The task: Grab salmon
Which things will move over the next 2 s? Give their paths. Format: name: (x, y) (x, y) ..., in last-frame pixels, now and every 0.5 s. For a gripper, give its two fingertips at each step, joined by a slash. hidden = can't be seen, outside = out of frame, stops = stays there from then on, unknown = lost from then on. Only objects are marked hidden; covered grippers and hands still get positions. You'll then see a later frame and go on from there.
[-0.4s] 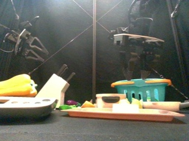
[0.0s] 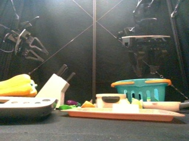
left gripper: (48, 54)/(44, 61) (48, 54)/(44, 61) (48, 54)/(44, 61) (48, 53)/(44, 61) (50, 45)/(48, 53)
right gripper: (139, 77)/(153, 74) (147, 92)/(162, 92) (152, 104)/(167, 104) (155, 107)/(171, 107) (156, 107)/(165, 107)

